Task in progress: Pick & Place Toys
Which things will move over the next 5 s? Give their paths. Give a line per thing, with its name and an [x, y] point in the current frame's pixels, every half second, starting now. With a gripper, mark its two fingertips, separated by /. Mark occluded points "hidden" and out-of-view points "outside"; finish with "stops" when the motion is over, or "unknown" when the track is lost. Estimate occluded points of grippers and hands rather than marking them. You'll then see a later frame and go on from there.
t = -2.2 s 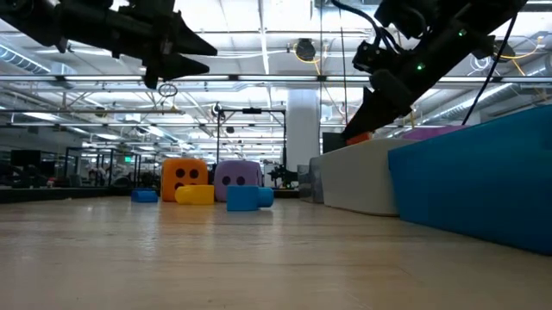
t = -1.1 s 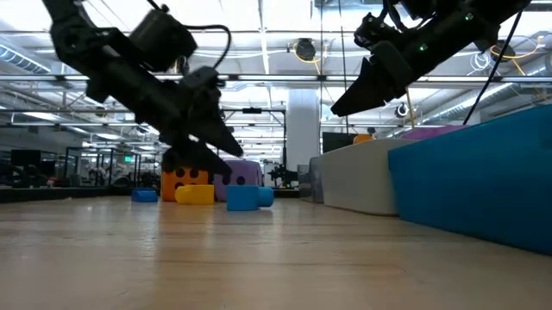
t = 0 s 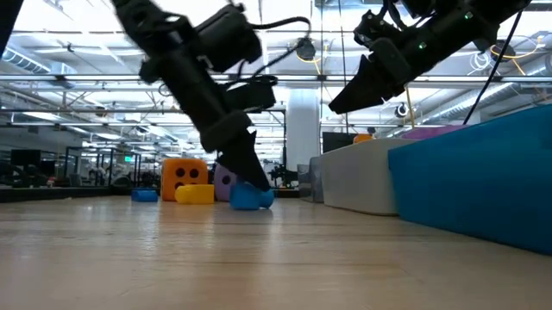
light blue toy block: [251, 197] [247, 197] [226, 197] [177, 197] [167, 197] [167, 197] [172, 197] [191, 197] [226, 191] [268, 127] [295, 99]
robot's left gripper: [267, 186]/[270, 190] [264, 179]/[268, 178] [245, 213]/[250, 215] [213, 202]/[215, 206] [189, 185]/[187, 188] [149, 171]/[133, 173] [161, 194]/[137, 200] [193, 205]/[177, 212] [215, 198]/[209, 205] [264, 139]/[264, 149] [289, 96]/[293, 107]
robot's right gripper: [340, 104]/[346, 109] [339, 102]/[346, 108] [337, 99]/[344, 105] [337, 99]/[344, 106] [337, 99]/[344, 106] [338, 100]/[344, 107] [338, 98]/[343, 107] [338, 98]/[343, 106] [337, 97]/[343, 106] [336, 96]/[341, 110] [305, 86]/[313, 106]

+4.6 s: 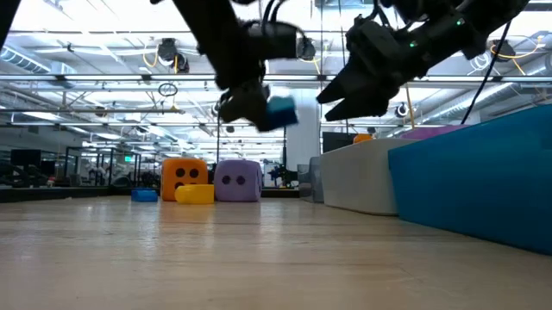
light blue toy block: [276, 114] [299, 96] [301, 95] [310, 93] [333, 96] [340, 121] [346, 142] [349, 147] stops
dark blue toy block: [144, 195] [144, 195] [144, 195] [144, 195] [144, 195] [144, 195] [144, 195] [144, 195] [147, 196] [155, 196] [160, 199]
robot's left gripper: [268, 121]/[270, 132] [289, 96]/[293, 107] [291, 96]/[295, 107] [295, 93]/[304, 105] [302, 78]/[308, 76] [267, 90]/[276, 80] [265, 98]/[275, 84] [222, 124]/[234, 119] [142, 162]/[161, 168] [134, 186]/[154, 190] [168, 196]/[180, 189]
robot's right gripper: [331, 97]/[338, 112] [302, 81]/[310, 103] [302, 81]/[309, 99] [305, 81]/[307, 89] [344, 97]/[347, 101] [359, 130]/[363, 131] [357, 134]/[362, 135] [350, 104]/[354, 109] [350, 92]/[354, 99] stops

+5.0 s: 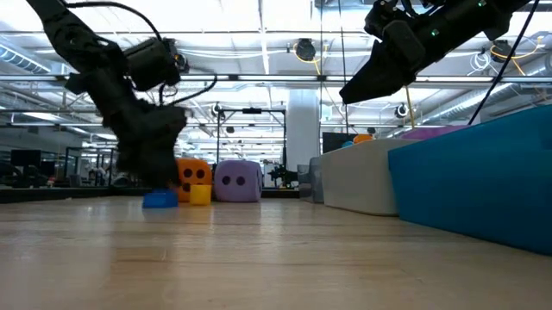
dark blue toy block: [160, 199] [156, 200] [166, 200] [166, 200] [173, 193] [180, 187] [186, 180] [220, 145] [253, 109] [286, 83] [318, 91]
robot's left gripper: [168, 196]/[180, 189] [162, 197]/[169, 185] [202, 167]/[206, 150] [166, 170]/[185, 162] [155, 205]/[179, 201] [164, 205]/[178, 204] [185, 191]/[187, 191] [271, 109]/[272, 105] [279, 88]/[279, 83] [284, 84]/[285, 79] [285, 82]/[286, 77]
robot's right gripper: [349, 90]/[353, 98] [349, 90]/[353, 98] [349, 90]/[353, 98] [348, 90]/[352, 97] [348, 89]/[352, 97] [348, 89]/[352, 97] [348, 89]/[352, 97] [336, 84]/[335, 97] [304, 67]/[299, 88] [298, 68]/[295, 85] [297, 69]/[295, 76]

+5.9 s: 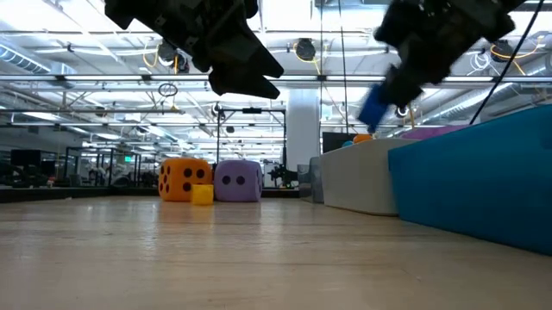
yellow toy block: [202, 195] [202, 195] [202, 195] [201, 195] [200, 195] [211, 191] [265, 130] [288, 91] [299, 72] [305, 66] [309, 64]
robot's left gripper: [280, 93]/[282, 71] [281, 91]/[283, 71] [241, 140]/[250, 134] [198, 179]/[223, 174] [190, 208]/[217, 208] [198, 204]/[210, 204] [255, 157]/[261, 154] [294, 92]/[297, 84] [299, 89]/[302, 81] [308, 79]/[313, 69] [310, 78]/[315, 67]
robot's right gripper: [372, 84]/[369, 90] [393, 116]/[390, 124] [380, 95]/[374, 113] [379, 95]/[374, 112] [375, 89]/[369, 107] [374, 88]/[368, 106] [352, 89]/[346, 103] [326, 79]/[318, 100] [334, 59]/[318, 92] [324, 59]/[313, 85] [320, 61]/[314, 73]

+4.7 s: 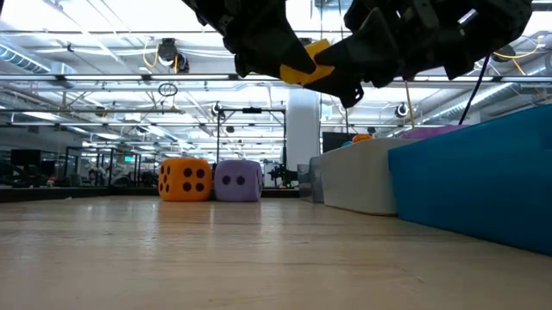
yellow toy block: [308, 64] [316, 68] [352, 89] [388, 128] [386, 137] stops
robot's left gripper: [309, 79]/[313, 69] [308, 80]/[316, 65] [298, 93]/[308, 71] [300, 92]/[309, 71] [300, 92]/[309, 72] [266, 106]/[276, 99] [218, 135]/[230, 131] [193, 134]/[205, 141] [191, 162]/[201, 182] [178, 172]/[184, 189] [178, 175]/[181, 185]
robot's right gripper: [323, 61]/[313, 83] [320, 61]/[316, 69] [356, 79]/[353, 85] [393, 121]/[389, 127] [386, 115]/[378, 125] [380, 84]/[371, 99] [376, 77]/[367, 92] stops

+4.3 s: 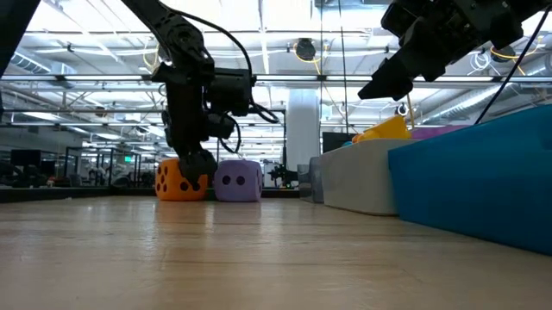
orange foam die: [182, 179] [182, 174] [183, 169] [263, 119] [292, 123] [308, 140] [317, 153] [320, 177] stops
robot's left gripper: [178, 169]/[186, 189] [178, 176]/[182, 186] [183, 157]/[186, 166] [257, 105]/[261, 111] [311, 86]/[316, 90] [319, 138]/[323, 145] [318, 140]/[323, 148] [309, 139]/[320, 149] [289, 90]/[300, 97] [258, 110]/[271, 110] [248, 159]/[265, 175]
robot's right gripper: [374, 74]/[366, 90] [374, 74]/[366, 90] [374, 74]/[366, 90] [375, 61]/[367, 78] [389, 21]/[379, 42] [390, 24]/[379, 43] [390, 24]/[379, 43] [390, 24]/[379, 43] [391, 27]/[380, 46] [388, 29]/[378, 49] [387, 33]/[377, 53]

